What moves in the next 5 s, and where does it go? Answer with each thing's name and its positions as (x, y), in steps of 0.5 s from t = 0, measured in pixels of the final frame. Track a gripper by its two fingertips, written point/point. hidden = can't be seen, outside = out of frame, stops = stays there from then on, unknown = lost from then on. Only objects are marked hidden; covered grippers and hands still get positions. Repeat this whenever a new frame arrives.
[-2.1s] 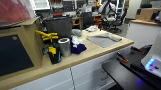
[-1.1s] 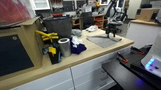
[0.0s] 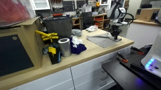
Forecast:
gripper: (117, 39)/(115, 40) (116, 40)/(115, 40) (117, 38)/(114, 39) (116, 39)/(113, 40) (115, 40)/(114, 40) (115, 38)/(115, 38) (123, 34)/(122, 34) (125, 33)/(123, 33) (125, 31)/(120, 33) (117, 34)/(112, 36) (111, 40)/(110, 40)

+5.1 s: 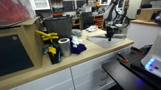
gripper: (110, 41)/(109, 41) (107, 42)/(107, 42) (106, 44)/(106, 44) (107, 46)/(106, 46) (109, 42)/(106, 43) (113, 34)/(108, 35) (115, 31)/(110, 32) (116, 27)/(110, 27) (114, 22)/(108, 22) (106, 24)/(101, 24) (100, 30)/(96, 31)

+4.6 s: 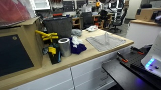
gripper: (104, 25)/(100, 25) (99, 31)/(95, 32) (96, 36)/(95, 36) (94, 38)/(94, 38) (92, 39)/(92, 39) (91, 39)/(90, 39) (89, 40)/(88, 40) (93, 34)/(90, 35) (104, 26)/(100, 27) (113, 19)/(108, 19) (116, 15)/(110, 14)

